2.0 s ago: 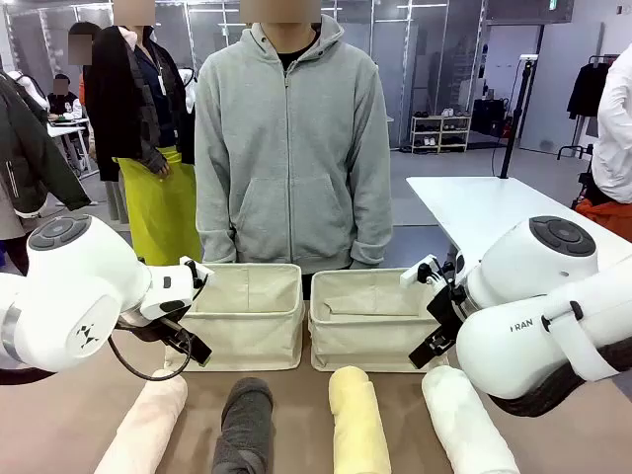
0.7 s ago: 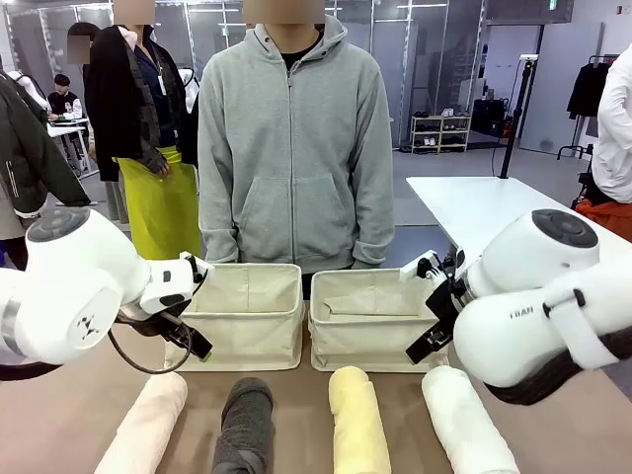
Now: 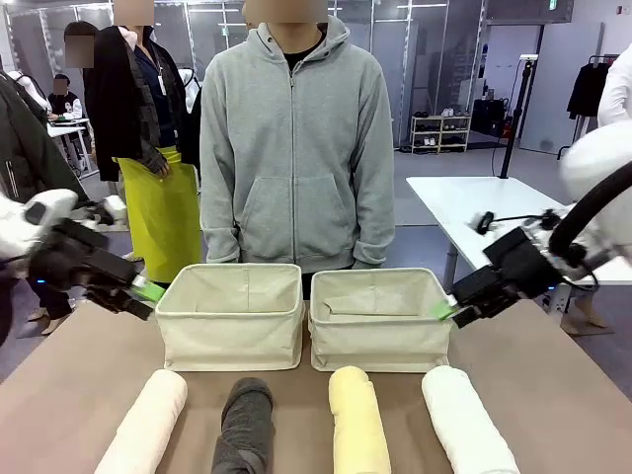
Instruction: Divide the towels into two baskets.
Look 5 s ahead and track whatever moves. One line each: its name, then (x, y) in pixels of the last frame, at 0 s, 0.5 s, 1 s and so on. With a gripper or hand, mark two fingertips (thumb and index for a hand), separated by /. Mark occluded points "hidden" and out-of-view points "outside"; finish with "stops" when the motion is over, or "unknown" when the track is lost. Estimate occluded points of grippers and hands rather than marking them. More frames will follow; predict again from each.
hand on the right: outside outside outside outside (363, 284)/(370, 297) (374, 228)/(375, 237) (383, 235)/(401, 255) (381, 233)/(397, 251) (378, 235)/(394, 253) (375, 237)/(392, 257) (377, 243)/(393, 264)
robot's left gripper: (164, 300)/(154, 314) (54, 293)/(64, 327) outside outside stops
robot's right gripper: (455, 324)/(435, 316) (546, 320)/(545, 289) outside outside outside outside outside outside outside outside (560, 363)/(538, 347)

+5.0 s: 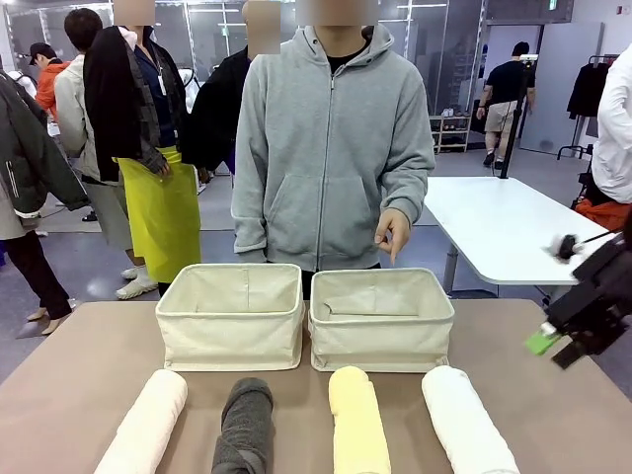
white rolled towel: (470, 427) (470, 427) (470, 427) (471, 428) (471, 427) (473, 419) (485, 403) (500, 384) (484, 359) (430, 317) (393, 288)
robot's right gripper: (560, 363)/(538, 347) (519, 395)/(484, 388) (490, 401)/(449, 393) (474, 409)/(433, 404) (459, 414)/(435, 415) (456, 407)/(438, 408) (466, 374)/(454, 384) (459, 372)/(464, 390) (460, 373)/(466, 391) (410, 321)/(415, 337) (361, 282)/(364, 293)

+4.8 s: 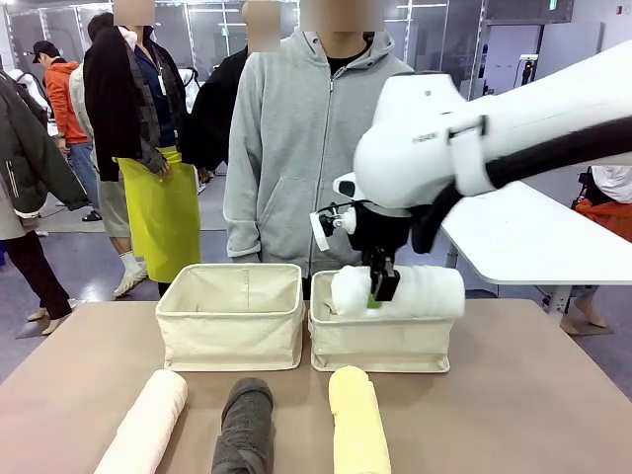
white rolled towel: (398, 292) (385, 282) (379, 283) (370, 301) (364, 317) stops
robot's right gripper: (368, 293)/(372, 306) (357, 277)/(361, 287) (356, 284)/(360, 297) (355, 278)/(362, 298) (356, 271)/(364, 296) (356, 271)/(364, 296) (356, 271)/(364, 296) (380, 267)/(386, 290) (467, 271)/(471, 287) (579, 331)/(592, 330) outside

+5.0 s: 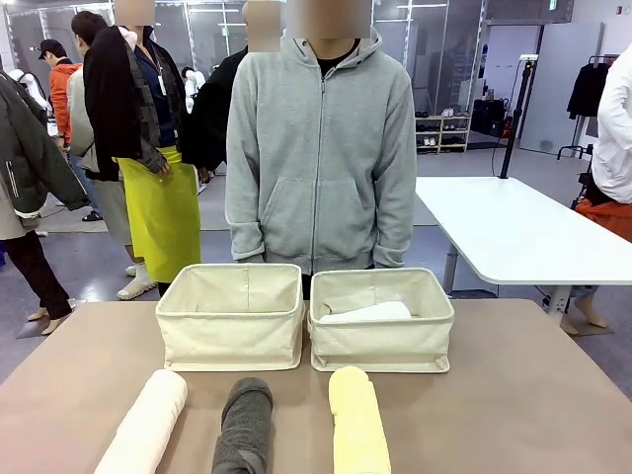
hand on the right: outside outside (376, 248)/(381, 262) (374, 247)/(388, 269) (371, 247)/(390, 275) (369, 248)/(387, 276) (372, 246)/(390, 274) (374, 245)/(393, 272) (378, 248)/(396, 277) stops
robot's right gripper: outside outside outside outside outside (628, 403)/outside (510, 391)/(494, 364) (426, 411)/(394, 384) (396, 432)/(357, 408) (381, 446)/(341, 423) (366, 448)/(333, 430)

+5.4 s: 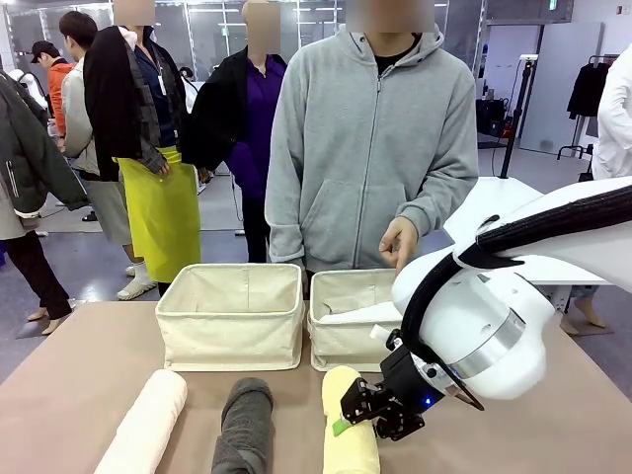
yellow rolled towel: (350, 428) (352, 427) (379, 402) (411, 398) (405, 374) (390, 315) (377, 293) (370, 299) (371, 304) stops
robot's right gripper: (355, 447)/(338, 439) (357, 442)/(341, 437) (389, 403)/(373, 407) (420, 396)/(414, 411) (423, 393)/(418, 409) (396, 300)/(399, 318) (380, 280)/(384, 294) (375, 290)/(380, 302) (374, 291)/(382, 313) (376, 281)/(387, 309) (378, 280)/(389, 308)

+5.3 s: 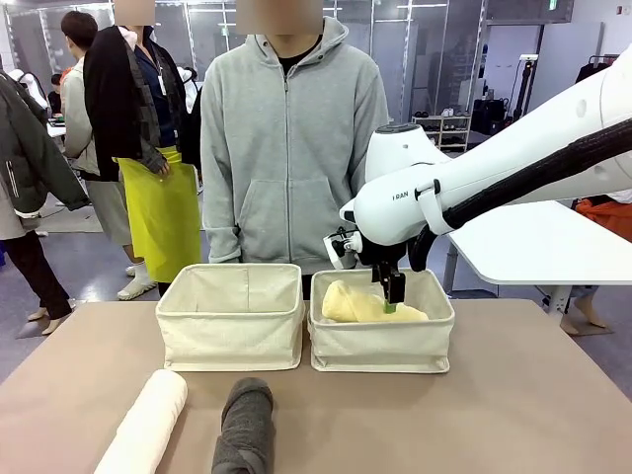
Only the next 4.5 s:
hand on the left: outside outside outside outside outside outside outside (260, 221)/(252, 235) (258, 235)/(247, 255) (254, 245)/(242, 270)
robot's right gripper: (377, 281)/(389, 309) (377, 279)/(388, 307) (392, 271)/(400, 299) (485, 283)/(487, 305) (620, 327)/(618, 326) outside stops

